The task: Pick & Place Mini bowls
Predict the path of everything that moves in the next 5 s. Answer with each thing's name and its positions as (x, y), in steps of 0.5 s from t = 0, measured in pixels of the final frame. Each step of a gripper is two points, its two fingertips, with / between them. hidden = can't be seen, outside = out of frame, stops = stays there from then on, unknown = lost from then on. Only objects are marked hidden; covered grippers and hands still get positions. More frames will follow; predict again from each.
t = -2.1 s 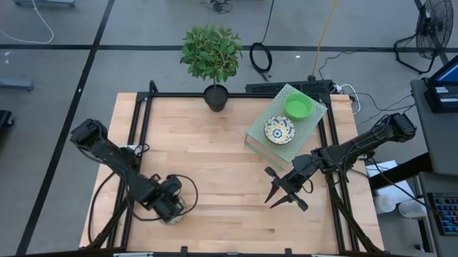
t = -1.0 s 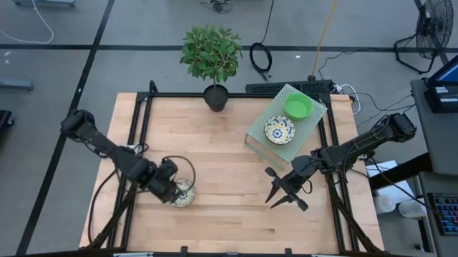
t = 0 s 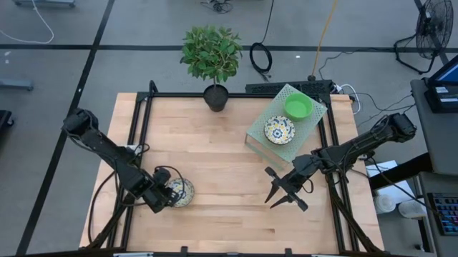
yellow mini bowl with patterned interior: (180, 193) (181, 192) (193, 185) (213, 166) (226, 143) (236, 146) (239, 146) (241, 147) (241, 156) (249, 151) (263, 136)
robot's left gripper: (166, 191)/(171, 194) (170, 190)/(171, 191) (185, 179)/(185, 179) (208, 152)/(208, 152) (215, 136)/(215, 136) (227, 141)/(227, 141) (231, 143)/(231, 143) (236, 146)/(236, 147) (243, 164)/(244, 165) (238, 177)/(239, 179) (238, 176)/(238, 178)
robot's right gripper: (270, 208)/(266, 203) (270, 208)/(266, 203) (270, 208)/(266, 203) (264, 205)/(261, 200) (251, 179)/(252, 166) (246, 165)/(251, 149) (247, 149)/(252, 139) (251, 143)/(251, 142) (249, 149)/(249, 149) (248, 139)/(248, 139) (267, 100)/(267, 100)

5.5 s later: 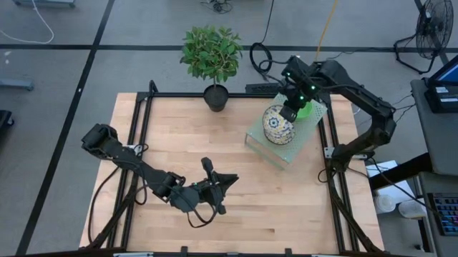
yellow mini bowl with patterned interior: (278, 121) (278, 125) (279, 129) (279, 130) (280, 130) (283, 129) stops
robot's left gripper: (238, 175)/(238, 176) (238, 174)/(238, 176) (238, 174)/(238, 176) (238, 174)/(238, 176) (238, 173)/(239, 174) (238, 173)/(238, 174) (238, 173)/(238, 174) (230, 185)/(230, 187) (186, 175)/(186, 177) (176, 177)/(176, 179) (176, 180)/(175, 182)
robot's right gripper: (283, 112)/(283, 112) (284, 118)/(284, 118) (285, 121)/(285, 121) (289, 121)/(289, 121) (292, 123)/(292, 123) (291, 124)/(293, 122) (289, 119)/(294, 114) (286, 114)/(289, 107) (309, 141)/(307, 134) (299, 146)/(298, 143) (286, 146)/(286, 146)

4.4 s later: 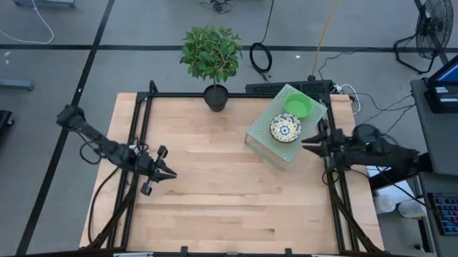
robot's right gripper: (304, 145)/(304, 141) (287, 144)/(287, 144) stops

